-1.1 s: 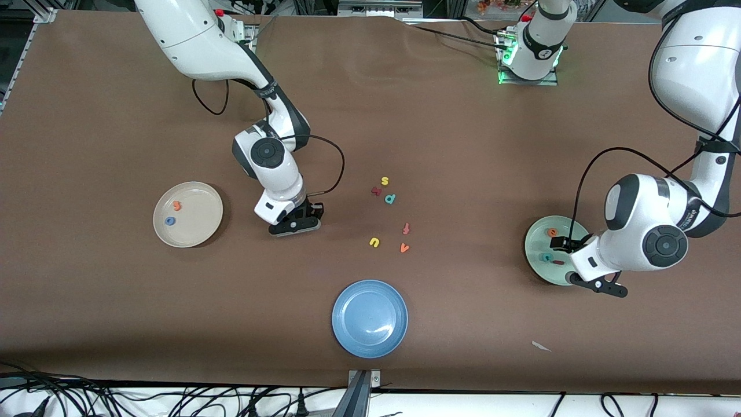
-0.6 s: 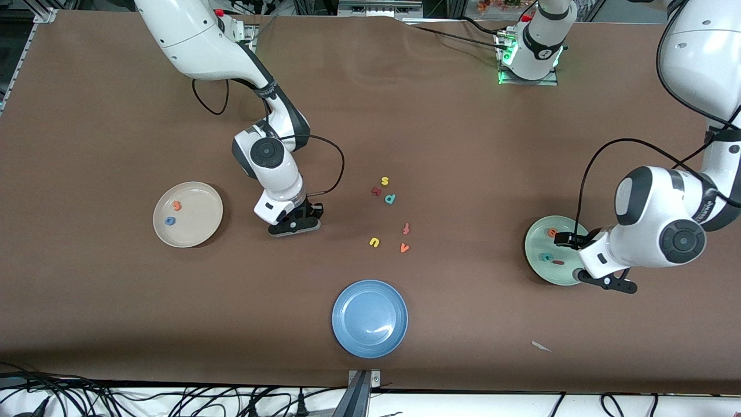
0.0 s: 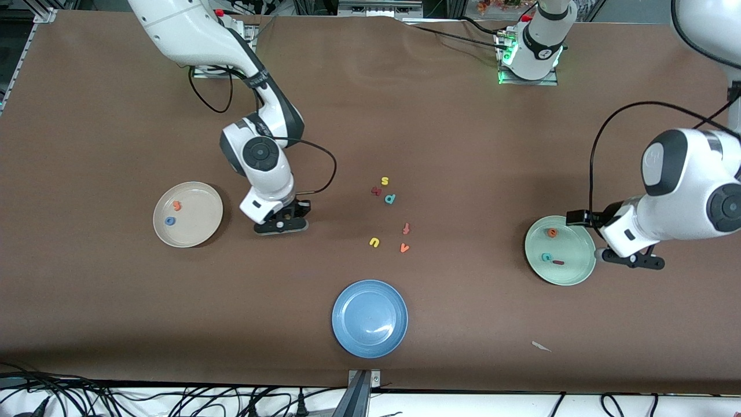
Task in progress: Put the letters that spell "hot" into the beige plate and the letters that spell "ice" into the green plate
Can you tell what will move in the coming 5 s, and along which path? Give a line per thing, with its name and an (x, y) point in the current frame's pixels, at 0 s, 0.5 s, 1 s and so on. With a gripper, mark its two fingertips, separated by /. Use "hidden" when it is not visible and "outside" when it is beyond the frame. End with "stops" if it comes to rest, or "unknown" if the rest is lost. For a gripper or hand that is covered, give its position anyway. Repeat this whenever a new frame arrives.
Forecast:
robot's left gripper: (569, 221)/(604, 227) (573, 201)/(612, 204) (583, 178)/(622, 177) (611, 154)/(655, 155) (623, 149)/(668, 150) stops
robot's right gripper: (286, 221)/(294, 220) (237, 217)/(247, 217) (190, 210)/(199, 209) (183, 204)/(192, 203) (175, 207)/(199, 204) (167, 212)/(199, 208) (164, 213)/(196, 210) (145, 218)/(180, 216) (97, 202)/(138, 204) (67, 190)/(112, 193) (72, 191)/(117, 194)

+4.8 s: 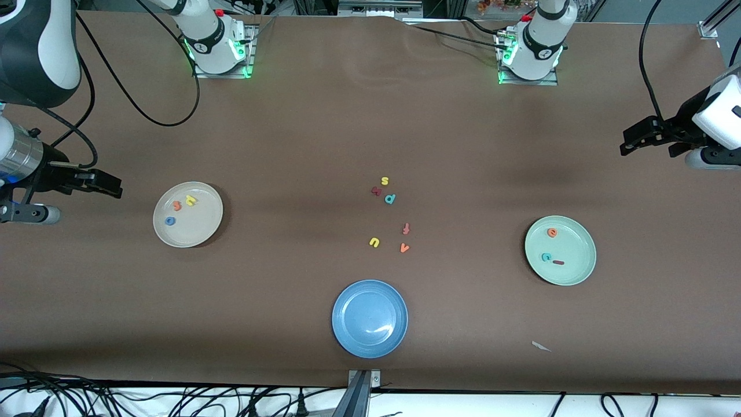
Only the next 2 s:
robot's right gripper: (74, 191)/(119, 194) (71, 191)/(115, 194) (70, 192)/(114, 196) (59, 191)/(100, 196) (62, 191)/(106, 195)

